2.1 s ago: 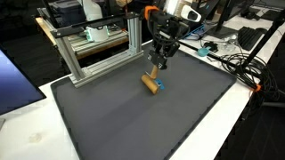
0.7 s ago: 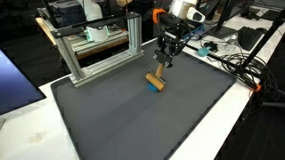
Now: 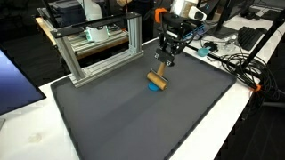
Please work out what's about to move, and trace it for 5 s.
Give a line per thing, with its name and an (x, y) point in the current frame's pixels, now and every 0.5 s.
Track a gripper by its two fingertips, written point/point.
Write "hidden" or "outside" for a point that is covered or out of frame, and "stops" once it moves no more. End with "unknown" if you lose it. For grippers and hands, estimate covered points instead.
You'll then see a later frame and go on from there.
wooden roller with black grip block: (160, 72) (164, 70) (170, 66) (173, 62) (165, 58) (159, 57) (158, 64) (157, 71) (157, 75) stops
gripper: (169, 61)/(162, 57) (171, 60)/(164, 56) (177, 56)/(171, 53) (180, 48)/(175, 45) (167, 38)/(166, 35) (159, 43)/(163, 39) (157, 46)/(162, 42) (156, 57)/(162, 54) (155, 65)/(162, 61) (156, 66)/(163, 62) (157, 66)/(164, 63)

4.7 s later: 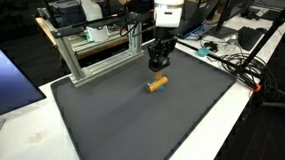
wooden roller with black grip block: (159, 76) (159, 76) (158, 76) (158, 76) (157, 75) (151, 71) (151, 70) (154, 70) (157, 72) (159, 73) (160, 74)
gripper: (157, 66)/(164, 63) (157, 66)/(164, 63) (158, 67)/(165, 63) (157, 67)/(164, 63) (157, 67)/(164, 63) (151, 64)/(158, 61) (150, 63)/(157, 60) (154, 58)/(161, 55) (157, 63)/(164, 60) (157, 65)/(165, 61) (159, 66)/(166, 62)

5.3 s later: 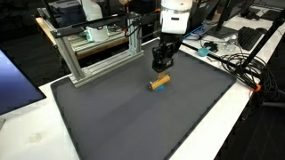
wooden roller with black grip block: (161, 75) (162, 76) (162, 76) (164, 78) (166, 80) (165, 70) (157, 52) (142, 41) (131, 36) (126, 33) (124, 30)
gripper: (160, 67)/(167, 63) (160, 67)/(168, 63) (161, 68)/(168, 64) (163, 69)/(170, 66) (165, 71)/(173, 67) (164, 60)/(171, 57) (157, 35)/(165, 32) (138, 27)/(146, 25) (125, 21)/(133, 20) (121, 19)/(128, 17) (119, 17)/(126, 15)

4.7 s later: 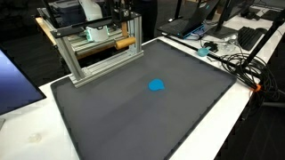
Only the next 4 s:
gripper: (119, 18)/(127, 17) (119, 16)/(126, 15) (118, 16)/(125, 14) (116, 15)/(123, 14) (114, 15)/(125, 12) (112, 12)/(127, 10) (112, 5)/(128, 5) outside (133, 2)/(151, 1)

